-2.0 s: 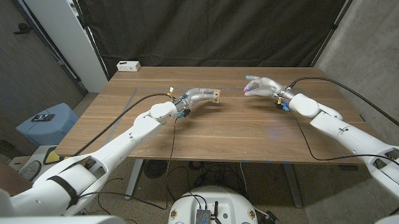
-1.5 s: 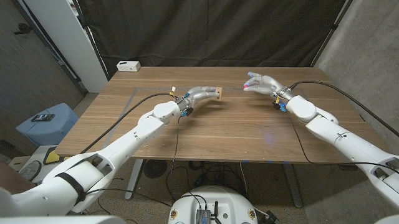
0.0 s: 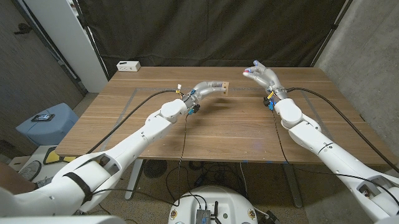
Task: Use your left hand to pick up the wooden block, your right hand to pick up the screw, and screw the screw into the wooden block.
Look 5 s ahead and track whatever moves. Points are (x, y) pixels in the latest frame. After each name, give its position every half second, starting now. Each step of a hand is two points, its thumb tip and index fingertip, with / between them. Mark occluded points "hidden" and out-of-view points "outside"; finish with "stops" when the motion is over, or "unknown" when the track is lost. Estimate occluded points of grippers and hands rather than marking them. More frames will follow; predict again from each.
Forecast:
wooden block with holes: (225, 88) (226, 88) (228, 88) (229, 88) (230, 89) (231, 89) stops
red-headed screw: (246, 72) (246, 69) (244, 68) (242, 68) (241, 69) (239, 70) stops
left robot hand: (224, 90)/(224, 84) (226, 89)/(226, 83) (228, 89)/(227, 83) (229, 89)/(228, 84) (230, 90)/(229, 85) (231, 90)/(229, 85) stops
right robot hand: (243, 74)/(245, 70) (243, 70)/(245, 67) (241, 68)/(243, 65) (240, 69)/(242, 66) (238, 70)/(240, 66) (237, 71)/(238, 68) (235, 72)/(237, 68) stops

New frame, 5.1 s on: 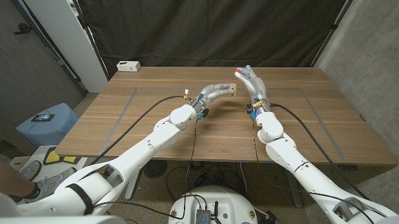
red-headed screw: (238, 72) (238, 73) (236, 73) (236, 75) (237, 76) (237, 78) (237, 79) stops
right robot hand: (235, 73)/(238, 69) (235, 74)/(238, 69) (234, 75)/(237, 70) (234, 77)/(236, 72) (234, 77)/(237, 73) (234, 79)/(237, 74) (234, 80)/(237, 76) stops

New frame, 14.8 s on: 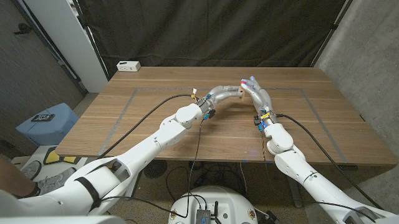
right robot hand: (242, 85)/(243, 80) (242, 84)/(243, 80) (242, 84)/(243, 79) (243, 84)/(244, 79) (243, 83)/(244, 78) (245, 82)/(245, 77) (246, 81)/(246, 75) (248, 80)/(248, 74) stops

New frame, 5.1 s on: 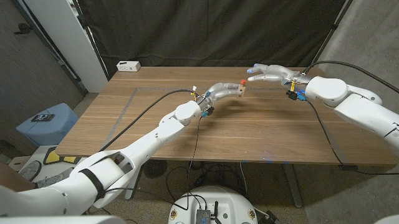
right robot hand: (248, 79)/(247, 71) (249, 80)/(249, 71) (249, 81)/(250, 72) (249, 82)/(249, 73) (248, 84)/(247, 74) (247, 85)/(246, 76) (248, 86)/(246, 77) (248, 87)/(246, 79) (249, 88)/(247, 81) stops

